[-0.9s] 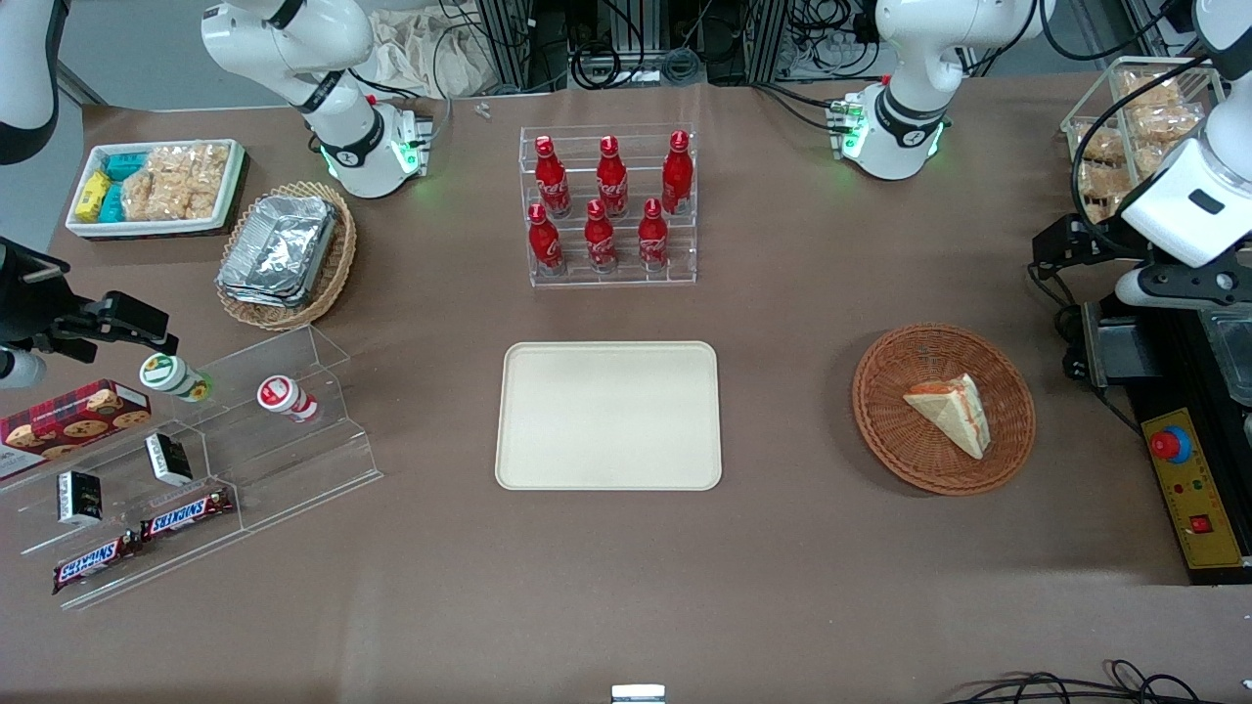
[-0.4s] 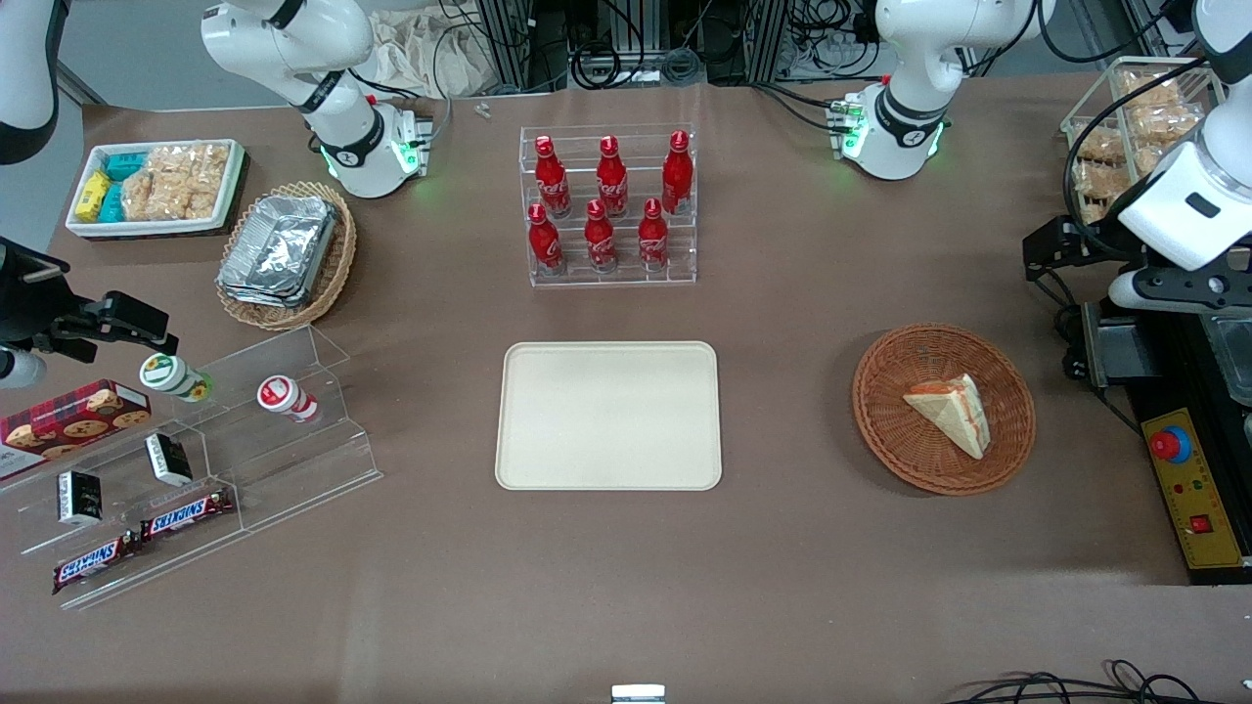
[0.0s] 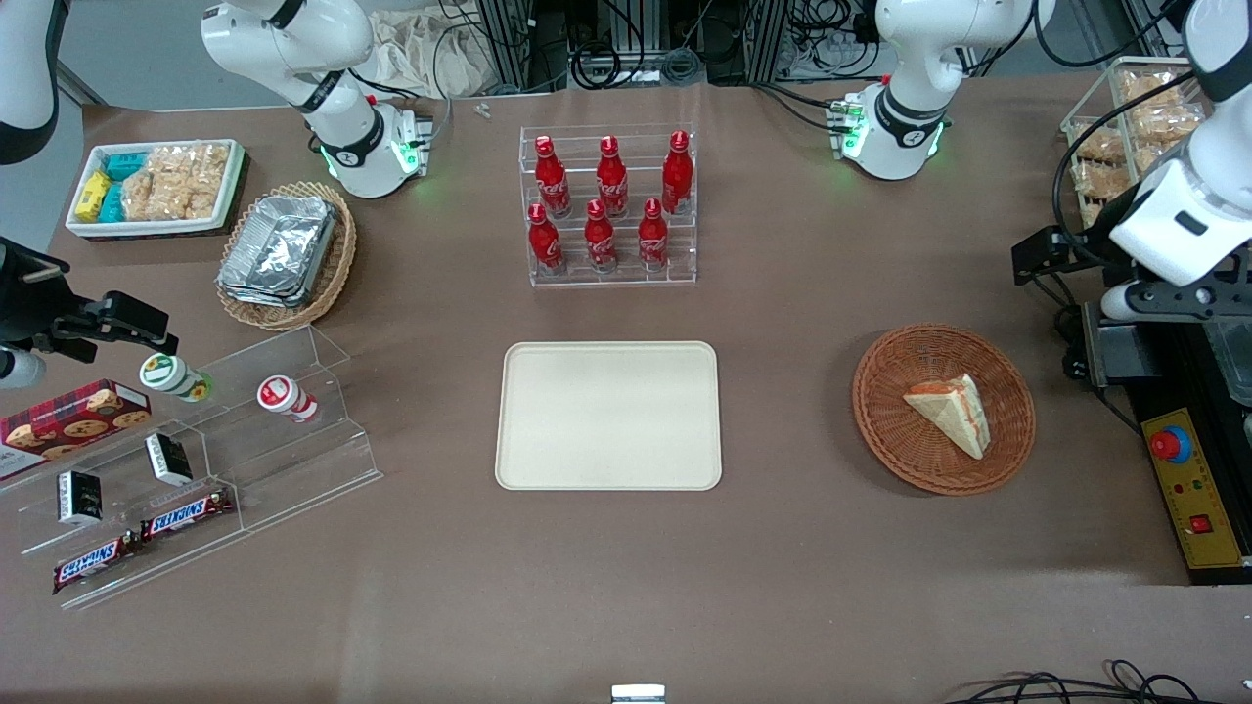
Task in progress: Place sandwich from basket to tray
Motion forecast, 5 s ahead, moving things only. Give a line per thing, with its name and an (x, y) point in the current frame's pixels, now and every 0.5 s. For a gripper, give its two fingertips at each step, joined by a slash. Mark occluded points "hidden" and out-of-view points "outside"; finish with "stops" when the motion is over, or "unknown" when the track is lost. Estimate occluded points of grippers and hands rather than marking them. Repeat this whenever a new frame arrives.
triangular sandwich: (953, 413) (953, 413) (953, 413) (953, 413) (953, 413) (953, 413) (955, 414) (963, 418) (983, 380) (931, 360) (820, 364)
gripper: (1015, 291)/(1094, 291) (988, 332)/(1058, 324) (973, 378)/(1028, 350) (952, 402)/(992, 366) (954, 400)/(990, 365) (947, 403)/(983, 368) (942, 411)/(977, 376) (950, 413)/(965, 397) (979, 373)/(991, 366) (939, 344)/(953, 344) (812, 329)/(825, 331)

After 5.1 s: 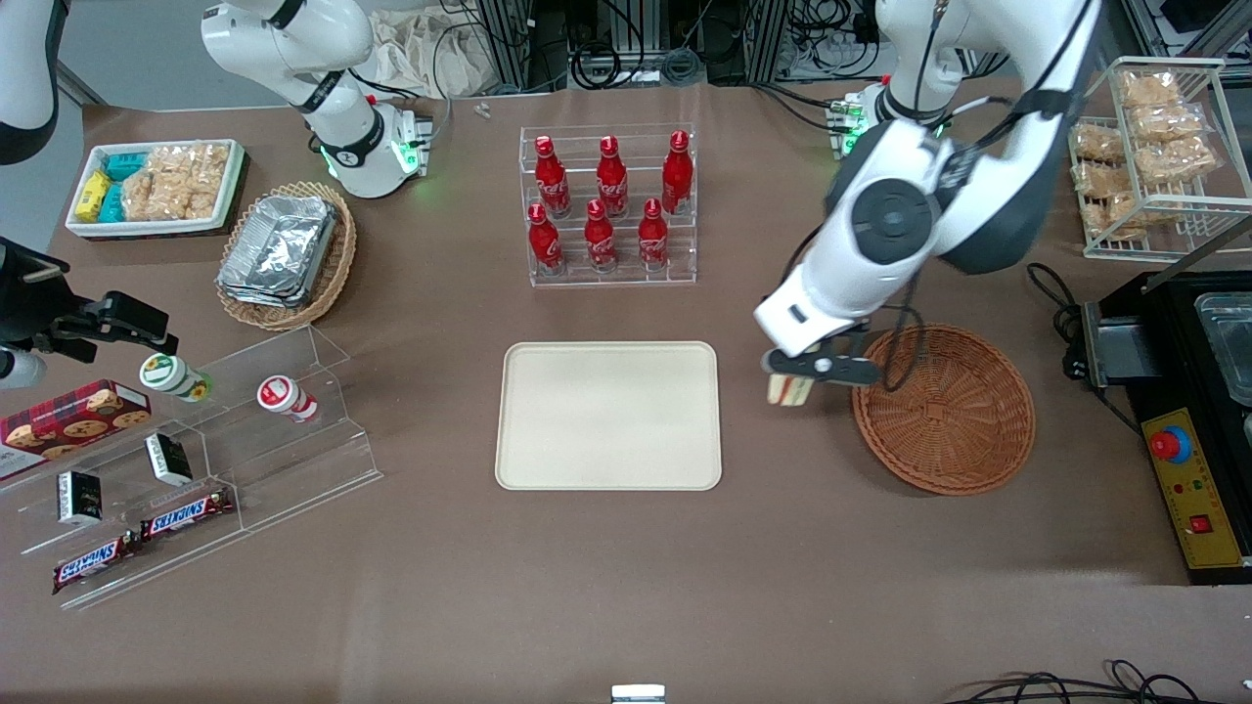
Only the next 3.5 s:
triangular sandwich: (792, 366) (755, 380) (717, 394) (698, 402) stops
gripper: (790, 337)/(803, 338) (710, 365)/(722, 365) (699, 382)/(710, 382) (692, 390)/(702, 390) (670, 397)/(713, 394) (694, 408)/(756, 402) (830, 372)/(901, 373) (1022, 293)/(1105, 303)

